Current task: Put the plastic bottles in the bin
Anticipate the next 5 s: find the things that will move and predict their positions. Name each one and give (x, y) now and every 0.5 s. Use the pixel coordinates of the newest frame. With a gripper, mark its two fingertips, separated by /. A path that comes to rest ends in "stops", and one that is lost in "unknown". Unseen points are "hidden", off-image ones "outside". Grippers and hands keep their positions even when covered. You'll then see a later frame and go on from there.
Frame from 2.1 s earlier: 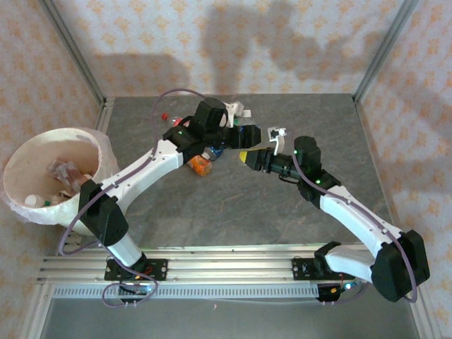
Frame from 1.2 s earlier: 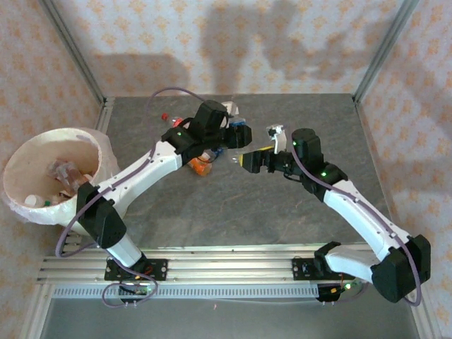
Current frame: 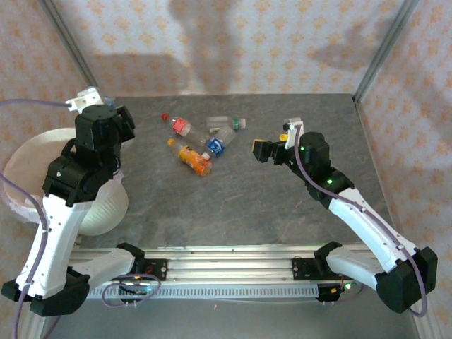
blue-label water bottle: (113, 125) (76, 139) (52, 151) (50, 155) (61, 158) (73, 162) stops
left gripper: (97, 130)/(131, 121) (61, 150)/(91, 133) (38, 165)/(64, 142) (36, 169)/(60, 143) (32, 166)/(66, 134) (74, 143)/(119, 113) (151, 130)/(193, 109) (185, 137)/(219, 123) (181, 148)/(209, 134) (175, 158)/(198, 142) (179, 160)/(197, 146)
right gripper: (254, 145)/(280, 136) (252, 146)/(279, 137) (252, 146)/(279, 137) (254, 146)/(281, 137) (255, 146)/(282, 138) (256, 144)/(283, 139) (262, 143)/(288, 142) (266, 144)/(292, 145) (268, 147)/(293, 147) (270, 149)/(295, 149) (272, 150)/(297, 149)

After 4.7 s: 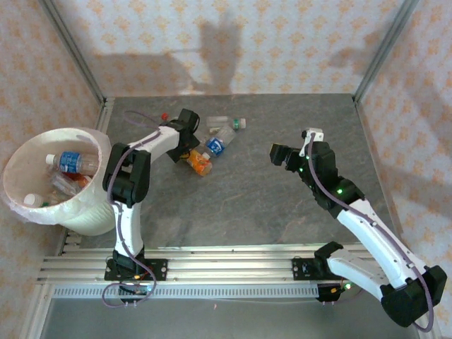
orange juice bottle: (191, 158) (191, 157) (194, 135) (147, 105) (58, 121) (49, 151) (58, 159) (66, 166) (79, 169) (88, 165) (88, 165)
left gripper: (177, 160)/(198, 144) (180, 160)/(196, 147) (180, 133)/(202, 124) (127, 107)/(155, 90) (28, 129)/(67, 104) (30, 162)/(54, 137) (28, 167)/(65, 135) (27, 172)/(76, 133) (28, 168)/(86, 125) (48, 148)/(101, 115) (121, 122)/(171, 105)
right gripper: (270, 150)/(296, 149) (273, 150)/(297, 150) (266, 147)/(295, 143) (262, 148)/(291, 142) (256, 143)/(285, 136) (251, 138)/(278, 132) (249, 138)/(276, 133) (247, 137)/(275, 134) (247, 138)/(274, 136) (249, 139)/(276, 138) (257, 143)/(283, 144)

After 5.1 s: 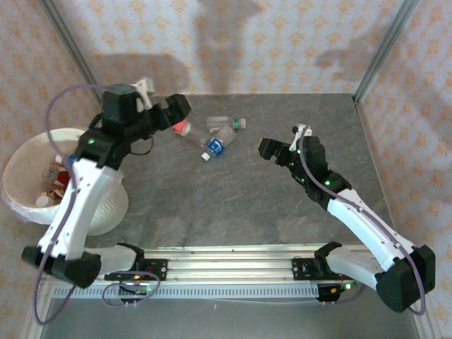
red-capped cola bottle: (186, 130) (186, 130) (186, 130) (186, 130) (187, 129) (187, 128) (182, 111) (174, 90) (102, 86) (41, 106) hidden
left gripper: (136, 117)/(185, 103) (169, 124)/(204, 108) (169, 129)/(197, 108) (172, 134)/(195, 114) (176, 135)/(195, 117) (177, 133)/(193, 118) (169, 114)/(189, 99) (158, 90)/(184, 76) (79, 92)/(120, 75) (11, 110)/(59, 86) (9, 164)/(49, 137)
right gripper: (259, 144)/(285, 145) (274, 150)/(298, 153) (276, 155)/(299, 158) (277, 157)/(301, 160) (280, 157)/(303, 161) (281, 157)/(304, 161) (280, 156)/(303, 160) (279, 155)/(302, 158) (274, 151)/(298, 153) (268, 146)/(292, 147) (263, 143)/(288, 144)

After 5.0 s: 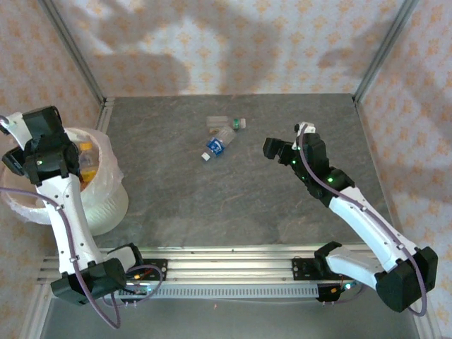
red-capped cola bottle: hidden (48, 154) (59, 167) (64, 172) stops
left gripper: (9, 164)/(49, 137) (26, 165)/(61, 141) (26, 165)/(72, 131) (51, 156)/(100, 123) (93, 140)/(140, 116) (136, 125)/(179, 109) (174, 127)/(209, 122) (203, 136)/(230, 139) (211, 138)/(235, 146) (212, 143)/(231, 150) (211, 142)/(229, 147)
right gripper: (263, 143)/(288, 144) (263, 143)/(288, 144) (261, 145)/(286, 146) (262, 145)/(286, 146) (264, 144)/(288, 145) (266, 143)/(290, 144) (267, 144)/(291, 145) (270, 145)/(294, 148) (275, 147)/(298, 150) stops

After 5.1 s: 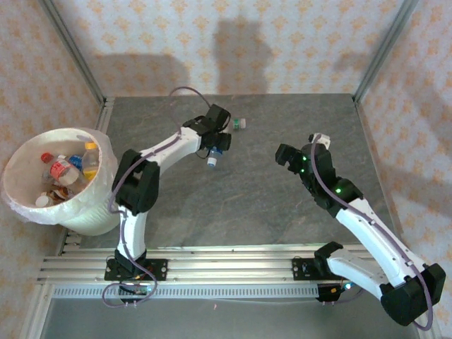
blue-label water bottle: (218, 143) (195, 119) (129, 117) (67, 134) (32, 156) (29, 180) (36, 190) (40, 193) (42, 194) hidden (44, 194)
left gripper: (210, 139)/(228, 143) (183, 116)/(208, 118) (113, 118)/(148, 112) (49, 141)/(84, 124) (13, 166)/(47, 142) (6, 189)/(43, 164) (11, 188)/(63, 152) (16, 174)/(72, 137) (24, 159)/(80, 124) (98, 132)/(147, 113) (141, 132)/(182, 120)
right gripper: (276, 150)/(300, 151) (263, 150)/(291, 147) (257, 147)/(285, 145) (252, 142)/(279, 140) (248, 138)/(275, 136) (248, 136)/(275, 134) (246, 137)/(272, 135) (245, 136)/(269, 135) (243, 134)/(267, 133) (238, 134)/(251, 121) (236, 132)/(241, 108)

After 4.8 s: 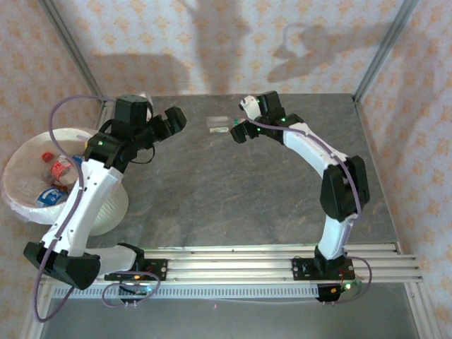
clear bottle with green band: (225, 124) (225, 124) (225, 124) (224, 125) (228, 130) (235, 133) (241, 133) (238, 136) (202, 124) hidden hidden
left gripper: (138, 129)/(182, 117) (145, 137)/(183, 124) (150, 139)/(187, 128) (150, 140)/(187, 129) (154, 142)/(190, 131) (180, 130)/(208, 123) (205, 127)/(232, 122) (219, 133)/(241, 126) (184, 122)/(209, 112) (76, 126)/(108, 111) (1, 131)/(39, 113)
right gripper: (234, 136)/(242, 112) (238, 127)/(239, 103) (236, 132)/(234, 110) (236, 134)/(237, 120) (242, 141)/(245, 128) (241, 152)/(252, 141) (243, 156)/(256, 146) (240, 159)/(254, 146) (238, 157)/(258, 137) (240, 144)/(262, 125) (242, 135)/(264, 119)

